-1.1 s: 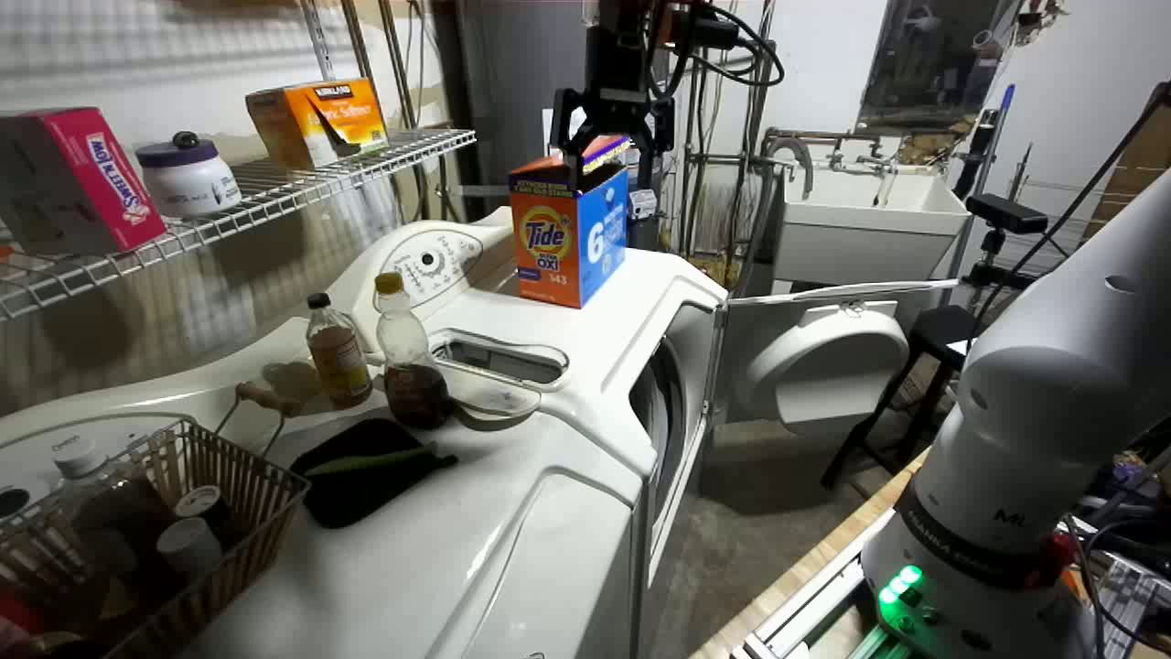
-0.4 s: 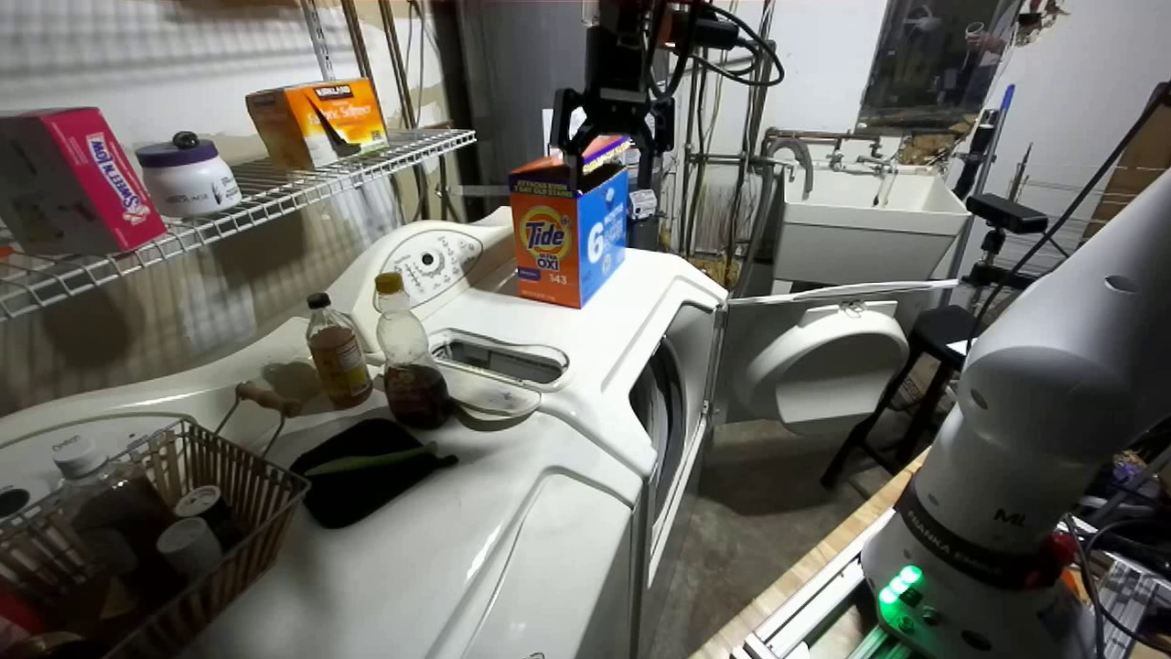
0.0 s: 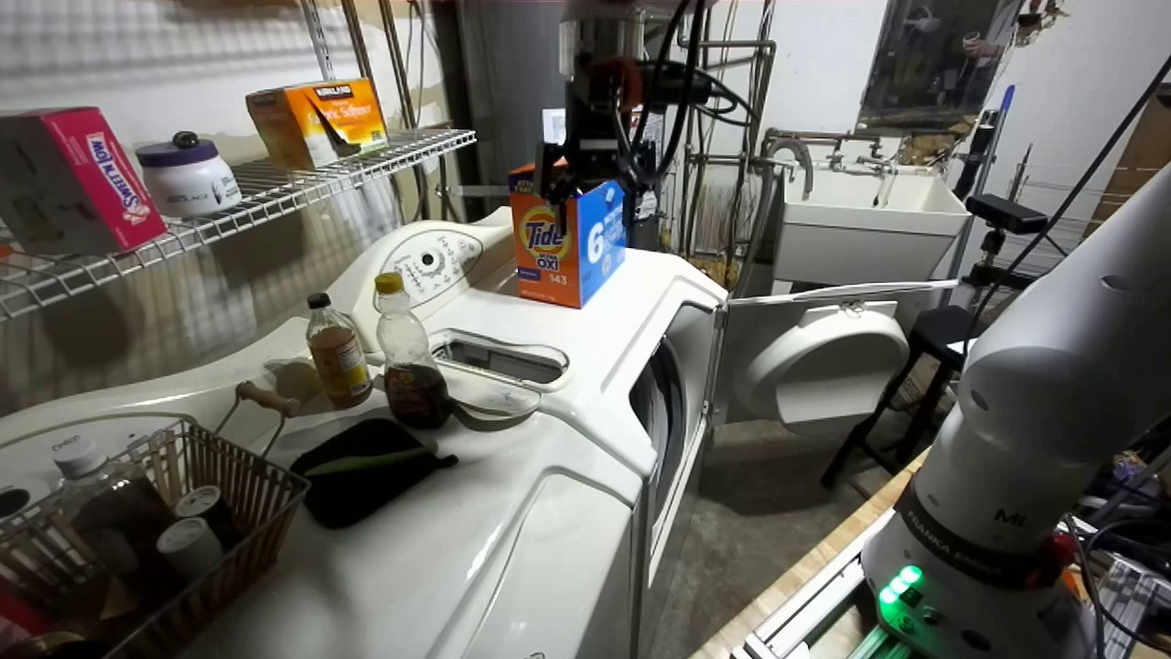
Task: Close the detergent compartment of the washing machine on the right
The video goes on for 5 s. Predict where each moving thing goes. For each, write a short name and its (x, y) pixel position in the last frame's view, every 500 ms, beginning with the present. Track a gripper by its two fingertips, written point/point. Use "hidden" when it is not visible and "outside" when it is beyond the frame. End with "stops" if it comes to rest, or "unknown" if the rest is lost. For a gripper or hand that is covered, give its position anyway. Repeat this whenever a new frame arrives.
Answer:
white detergent compartment lid: (483, 394) (483, 394) (483, 394) (483, 394) (483, 394) (483, 394) hidden hidden hidden hidden (483, 364)
gripper: (629, 223)/(567, 231) (604, 294)/(546, 306) (599, 337)/(549, 365) (597, 345)/(548, 375) (580, 366)/(539, 408) (535, 368)/(501, 415) (514, 371)/(485, 419) (508, 369)/(482, 418) (509, 369)/(483, 417) (505, 354)/(479, 402) (514, 307)/(485, 352)

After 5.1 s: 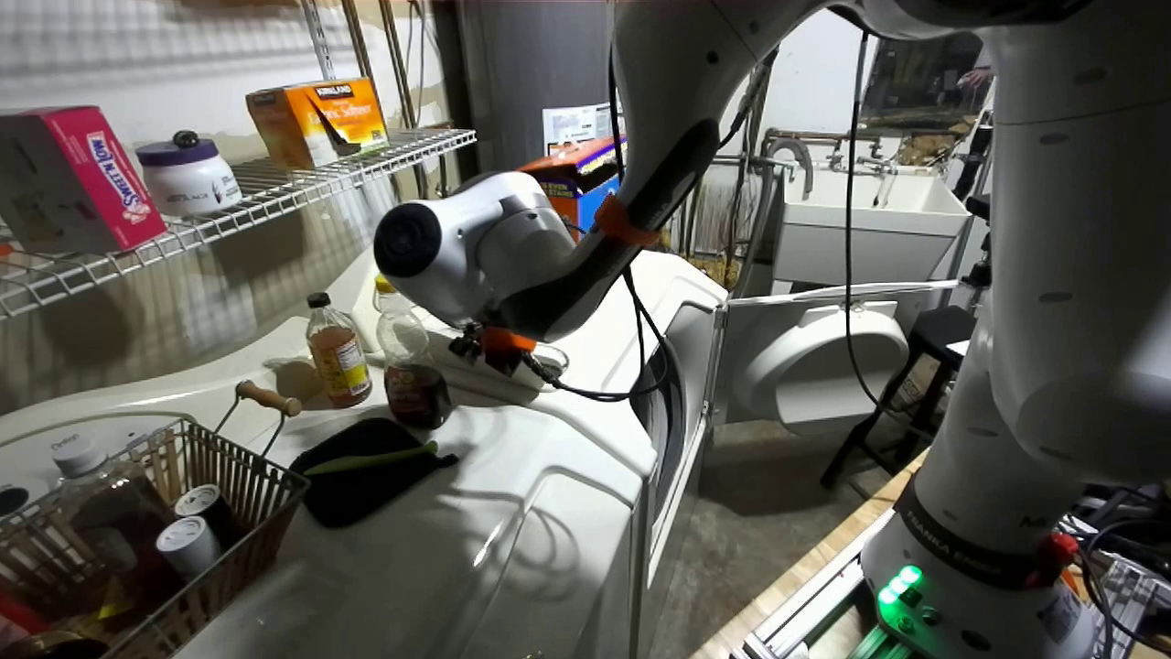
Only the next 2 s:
gripper: (517, 303)/(488, 347) (549, 287)/(519, 328) (557, 283)/(525, 322) (520, 278)/(475, 307) (572, 251)/(522, 275)

